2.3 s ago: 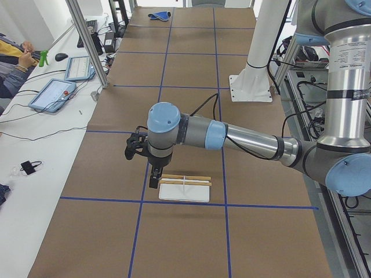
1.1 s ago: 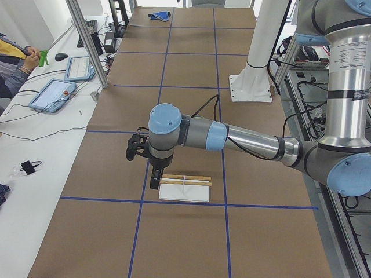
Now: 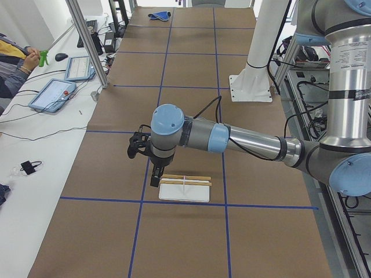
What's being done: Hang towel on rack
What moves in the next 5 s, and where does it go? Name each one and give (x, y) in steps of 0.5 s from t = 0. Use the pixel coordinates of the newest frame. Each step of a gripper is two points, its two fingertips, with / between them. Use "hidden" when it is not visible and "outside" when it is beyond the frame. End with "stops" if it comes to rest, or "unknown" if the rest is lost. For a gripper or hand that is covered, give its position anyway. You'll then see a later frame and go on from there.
robot's left gripper: (155, 183)/(162, 162) (155, 185)/(161, 164) (153, 185)/(160, 165) (153, 187)/(160, 166) (153, 186)/(159, 166) (153, 186)/(159, 165) (153, 186)/(158, 165) (153, 186)/(158, 165) (153, 185)/(158, 165) (152, 185)/(158, 164) (148, 183)/(154, 163)
robot's right gripper: (181, 7)/(178, 4) (180, 8)/(177, 5) (179, 9)/(178, 6) (174, 10)/(174, 5) (171, 12)/(173, 8) (169, 11)/(173, 8) (170, 11)/(174, 9) (168, 10)/(172, 7) (167, 13)/(170, 9) (168, 15)/(172, 11) (169, 16)/(173, 12)

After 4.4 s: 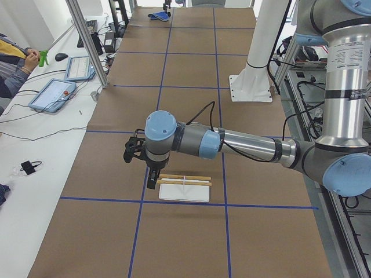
blue and grey towel: (160, 16) (160, 16) (160, 16) (160, 16) (160, 16) (160, 16) (159, 16) (157, 15) (155, 16) (153, 19) (155, 25)
robot's left gripper: (152, 185)/(158, 165) (148, 183)/(155, 163) (146, 182)/(153, 161) (145, 178)/(152, 158) (143, 176)/(151, 157) (143, 176)/(151, 157) (143, 176)/(151, 157) (143, 175)/(150, 155) (140, 161)/(142, 141) (137, 133)/(134, 114) (143, 108)/(136, 91)
robot's right gripper: (168, 15)/(172, 11) (169, 16)/(172, 12) (167, 15)/(172, 12) (167, 15)/(173, 12) (168, 16)/(174, 13) (170, 16)/(173, 15) (171, 14)/(171, 14) (163, 9)/(163, 9) (155, 1)/(155, 1) (155, 6)/(155, 6) (156, 9)/(156, 9)

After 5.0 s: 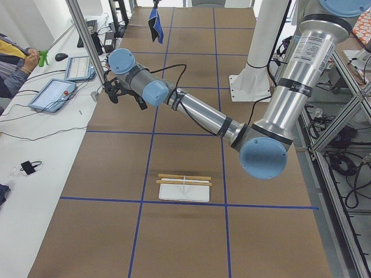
blue and grey towel: (155, 25) (157, 34) (159, 42) (161, 48) (161, 52) (161, 52) (162, 53) (162, 53) (162, 53) (163, 57) (165, 64)
robot's left gripper: (143, 108)/(136, 91) (148, 98)/(141, 82) (153, 77)/(142, 64) (159, 58)/(145, 49) (163, 50)/(147, 42) (163, 49)/(149, 41) (164, 48)/(149, 40) (163, 47)/(152, 41) (161, 45)/(157, 43) (159, 45)/(159, 45) (160, 46)/(160, 46)
robot's right gripper: (156, 9)/(156, 9) (156, 17)/(157, 18) (158, 26)/(159, 26) (156, 32)/(157, 32) (155, 31)/(155, 31) (155, 30)/(156, 30) (156, 29)/(156, 30) (157, 30)/(157, 30) (157, 30)/(157, 30) (157, 30)/(157, 31) (158, 26)/(163, 28)

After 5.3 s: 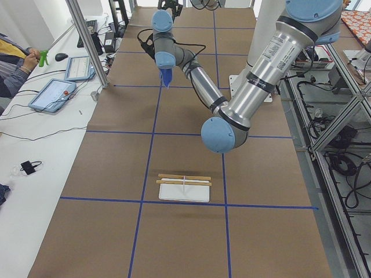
blue and grey towel: (166, 68) (167, 84) (168, 107) (170, 136) (172, 159) (173, 168) hidden hidden hidden hidden (180, 182)
robot's left gripper: (163, 52)/(163, 51) (167, 67)/(167, 66) (172, 92)/(172, 91) (178, 122)/(178, 122) (175, 148)/(175, 147) (181, 160)/(181, 159) (188, 156)/(188, 156) (188, 159)/(188, 158) (187, 172)/(187, 171) (184, 182)/(184, 182) (182, 192)/(182, 191)
robot's right gripper: (161, 20)/(171, 23) (160, 17)/(172, 20) (161, 17)/(169, 16) (166, 17)/(171, 14) stops

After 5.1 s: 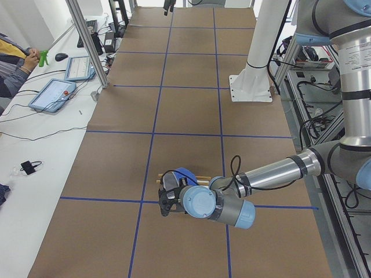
robot's left gripper: (182, 194)/(182, 193) (182, 200)/(182, 199) (181, 209)/(179, 198) (174, 214)/(172, 190) (157, 217)/(161, 193) (147, 211)/(152, 188) (146, 190)/(151, 168) (153, 184)/(159, 165) (155, 184)/(161, 165) (161, 186)/(166, 167) (159, 172)/(164, 153)
robot's right gripper: (166, 16)/(172, 13) (166, 16)/(172, 13) (166, 16)/(172, 13) (166, 14)/(171, 11) (169, 11)/(171, 6) (174, 7)/(173, 1) (184, 8)/(182, 3) (185, 8)/(182, 3) (186, 9)/(184, 4) stops

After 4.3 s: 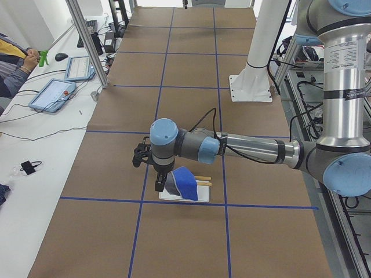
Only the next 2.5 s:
robot's left gripper: (160, 188)/(166, 169) (159, 176)/(165, 157) (159, 172)/(164, 154) stops

